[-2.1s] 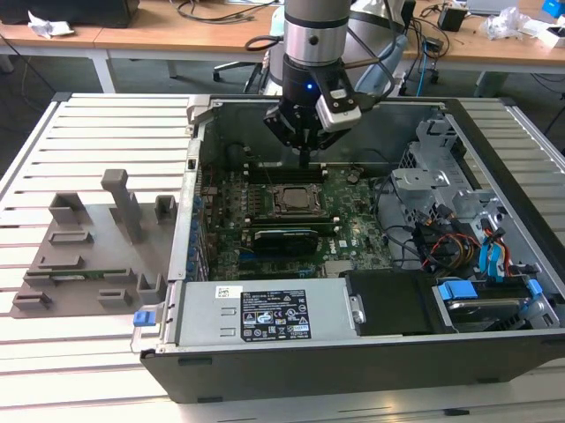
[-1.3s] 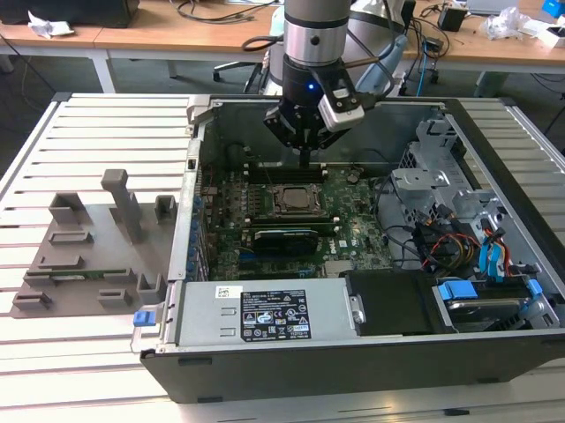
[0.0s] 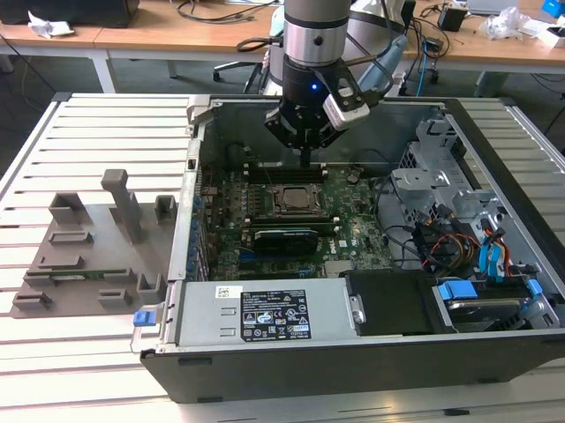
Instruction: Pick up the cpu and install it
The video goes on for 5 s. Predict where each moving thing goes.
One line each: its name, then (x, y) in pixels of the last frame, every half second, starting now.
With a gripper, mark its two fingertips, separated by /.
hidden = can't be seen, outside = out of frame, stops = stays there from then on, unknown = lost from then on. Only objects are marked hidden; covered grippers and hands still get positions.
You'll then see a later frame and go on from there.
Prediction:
gripper: (304, 166)/(304, 166) (305, 166)/(304, 166) (305, 166)/(304, 166) (305, 166)/(304, 166) (303, 166)/(302, 166) (300, 166)/(299, 166) (291, 167)/(291, 167) (287, 167)/(286, 167) (282, 167)/(282, 167) (278, 167)/(278, 167) (274, 167)/(273, 167)

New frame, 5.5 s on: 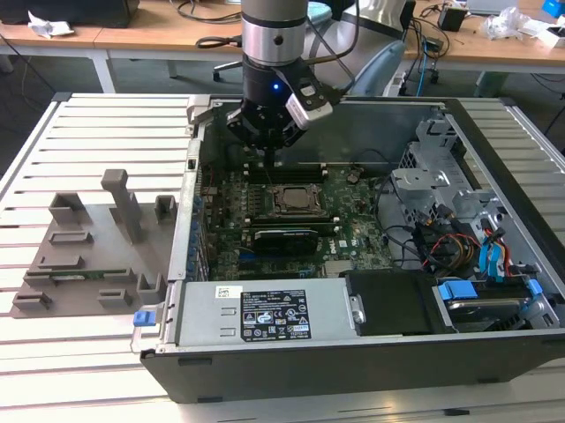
gripper: (269, 167)/(269, 167) (266, 167)/(266, 167) (263, 167)/(262, 168) (258, 167)/(258, 167) (255, 165)/(255, 165) (254, 162)/(253, 162) (256, 162)/(256, 162) (259, 162)/(258, 162) (261, 162)/(261, 162) stops

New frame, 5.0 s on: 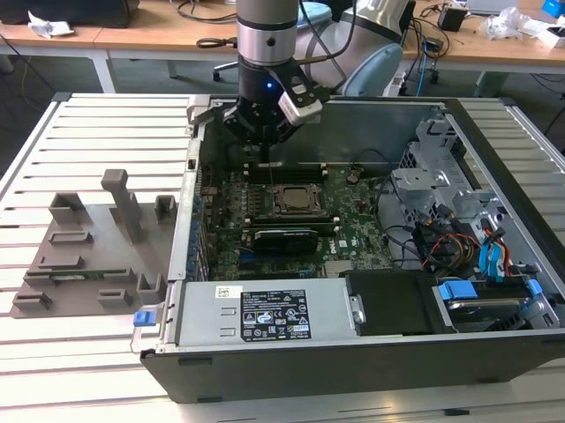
metal CPU socket lever: (271, 173) (271, 173) (272, 173) (272, 173) (273, 173) (273, 173) (274, 173) (274, 173) (279, 174) (283, 175) (288, 176)
gripper: (264, 162)/(264, 162) (267, 162)/(267, 162) (268, 162)/(268, 162) (269, 162)/(269, 162) (270, 162)/(269, 162) (270, 162)/(270, 162) (270, 162)/(270, 162) (271, 162)/(270, 162) (274, 162)/(273, 162) (282, 164)/(282, 164) (286, 168)/(286, 168)

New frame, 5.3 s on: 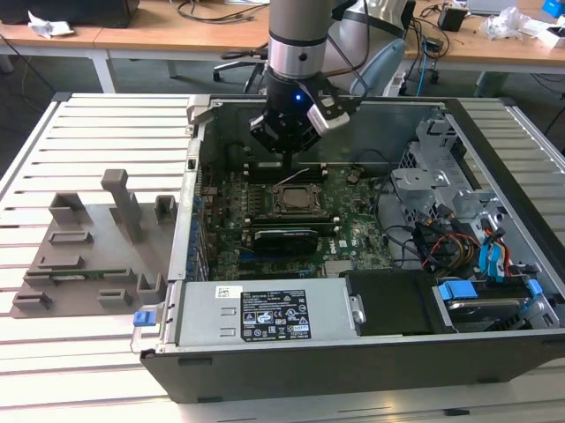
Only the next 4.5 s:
gripper: (286, 169)/(285, 169) (285, 167)/(285, 167) (285, 168)/(284, 168) (284, 171)/(284, 171) (286, 173)/(285, 173) (287, 176)/(286, 176) (289, 177)/(289, 177) (291, 178)/(291, 178) (294, 180)/(294, 180) (297, 182)/(297, 182)

